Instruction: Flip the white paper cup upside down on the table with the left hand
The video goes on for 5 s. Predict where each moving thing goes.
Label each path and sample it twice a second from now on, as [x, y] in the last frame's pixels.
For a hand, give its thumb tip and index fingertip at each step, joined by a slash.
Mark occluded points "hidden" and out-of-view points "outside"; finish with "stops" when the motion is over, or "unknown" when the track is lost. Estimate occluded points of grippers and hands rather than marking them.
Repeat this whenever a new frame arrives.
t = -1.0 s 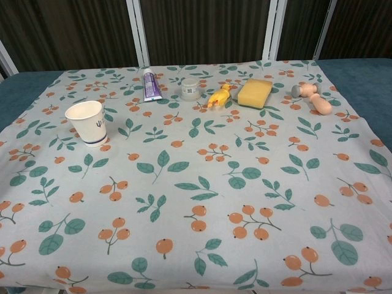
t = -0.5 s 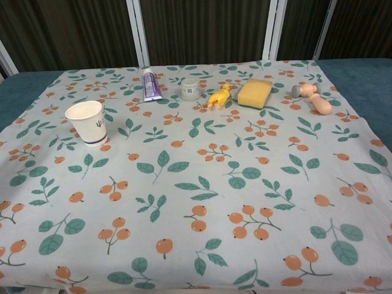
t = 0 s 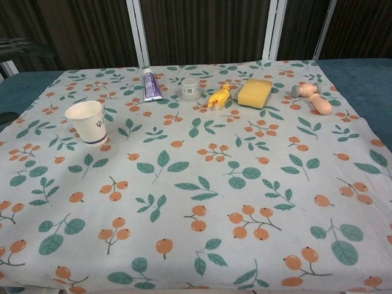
white paper cup: [88, 123] [88, 123] [88, 123] [87, 123] [93, 120] [119, 112] [147, 113] [141, 127] [141, 123] stops
left five-fingered robot hand: [18, 115]/[54, 55] [105, 126]/[145, 86] [88, 130]/[126, 98] [79, 131]/[111, 108] [85, 125]/[108, 107] [114, 116]/[125, 96] [143, 117]/[143, 92] [137, 130]/[149, 96] [138, 130]/[162, 88] [151, 134]/[171, 96] [152, 135]/[172, 105]

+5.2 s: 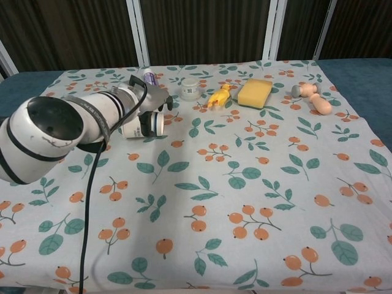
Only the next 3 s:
white paper cup: [141, 123] [138, 121] [161, 102] [138, 99] [137, 123] stops
left five-fingered robot hand: [149, 134]/[170, 108] [145, 132]/[161, 113] [172, 101]/[177, 81] [140, 92]/[141, 72] [133, 108]/[134, 90] [124, 103]/[119, 60] [38, 123]/[56, 66]

